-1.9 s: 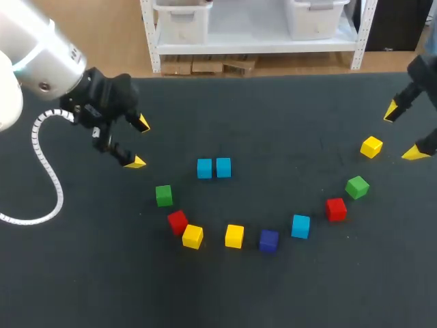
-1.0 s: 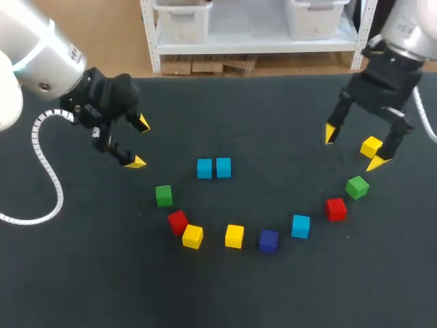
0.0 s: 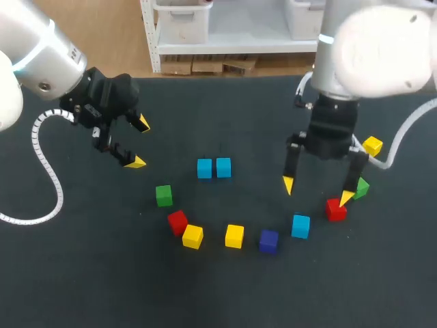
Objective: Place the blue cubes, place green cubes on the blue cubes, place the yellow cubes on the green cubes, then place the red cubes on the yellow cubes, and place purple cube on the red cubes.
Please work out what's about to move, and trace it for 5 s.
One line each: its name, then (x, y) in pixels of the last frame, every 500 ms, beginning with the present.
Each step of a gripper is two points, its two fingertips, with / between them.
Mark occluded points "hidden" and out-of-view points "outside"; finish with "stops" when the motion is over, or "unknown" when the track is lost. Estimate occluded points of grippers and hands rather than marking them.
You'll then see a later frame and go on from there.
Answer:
light blue cube: (300, 227) (300, 227) (300, 227) (300, 227) (288, 205) (275, 183) (263, 161) (255, 166) (249, 169) (246, 169) (244, 167)
robot's right gripper: (337, 203)/(290, 192) (331, 219)/(285, 211) (320, 226)/(280, 220) (307, 228)/(290, 225) (307, 216)/(292, 211) (295, 189)/(284, 180) (265, 165)/(262, 154) (255, 172)/(253, 161) (250, 174)/(249, 164) (247, 174)/(246, 164) (246, 171)/(245, 161)

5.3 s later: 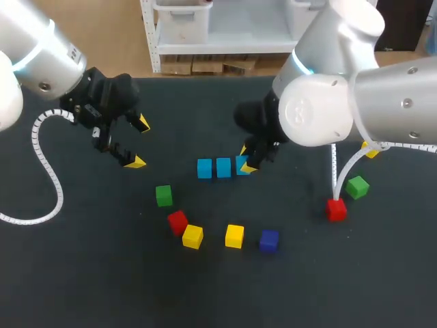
robot's right gripper: (245, 170)/(244, 160) (246, 171)/(245, 161) (246, 171)/(245, 161) (246, 172)/(244, 162) (247, 181)/(244, 154) (254, 171)/(250, 143) (294, 165)/(289, 135) (330, 166)/(324, 135) (341, 168)/(332, 137) (345, 168)/(334, 137) (363, 178)/(342, 146)

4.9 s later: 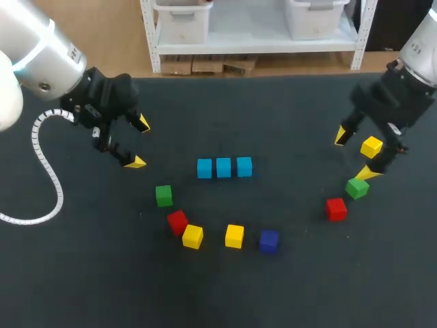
green cube: (357, 187) (357, 187) (357, 187) (357, 187) (357, 187) (357, 187) (355, 186) (348, 172) (308, 150) (266, 144) (241, 145)
robot's right gripper: (358, 176)/(340, 144) (370, 188)/(346, 158) (374, 195)/(348, 166) (369, 199)/(343, 171) (365, 194)/(350, 177) (369, 194)/(349, 173) (363, 189)/(352, 177) (354, 175)/(347, 164) (314, 153)/(311, 142) (267, 147)/(266, 136) (244, 149)/(243, 138)

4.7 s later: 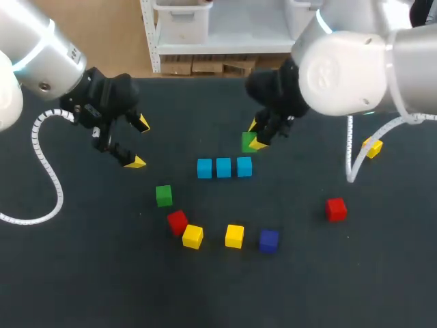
green cube: (249, 142) (236, 147) (236, 151) (236, 154) (235, 156) stops
robot's right gripper: (254, 146)/(253, 135) (240, 150)/(239, 140) (239, 156)/(239, 146) (240, 159)/(240, 149) (240, 160)/(240, 151) (239, 161)/(238, 151) (238, 161)/(238, 151) (239, 161)/(238, 151) (239, 161)/(239, 151) (238, 161)/(238, 150) (238, 163)/(237, 144)

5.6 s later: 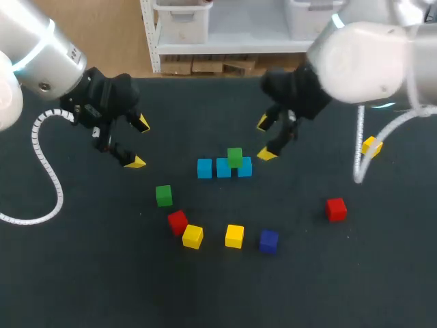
green cube: (164, 196) (164, 196) (164, 196) (164, 196) (164, 196) (164, 196) (164, 196) (164, 196) (164, 195) (165, 193) (166, 177)
robot's left gripper: (145, 131)/(141, 164) (145, 131)/(141, 164) (145, 131)/(141, 164) (145, 131)/(141, 164) (145, 133)/(142, 166) (146, 155)/(147, 189) (152, 167)/(153, 201) (160, 171)/(160, 204) (161, 180)/(161, 197) (162, 184)/(162, 196) (164, 170)/(164, 181)
robot's right gripper: (263, 157)/(263, 130) (312, 160)/(309, 132) (344, 164)/(339, 135) (367, 172)/(359, 141) stops

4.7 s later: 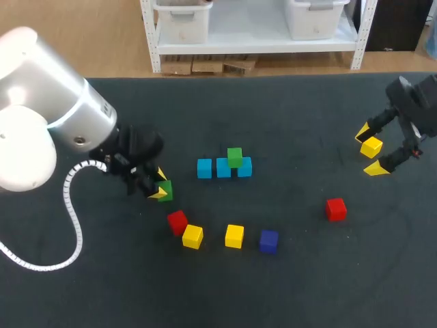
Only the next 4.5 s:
green cube: (165, 191) (167, 168) (182, 155) (200, 152) (208, 155) (212, 155) stops
robot's left gripper: (162, 183)/(162, 194) (164, 160)/(164, 172) (180, 146)/(179, 158) (198, 144)/(197, 155) (206, 147)/(205, 157) (210, 147)/(209, 157) stops

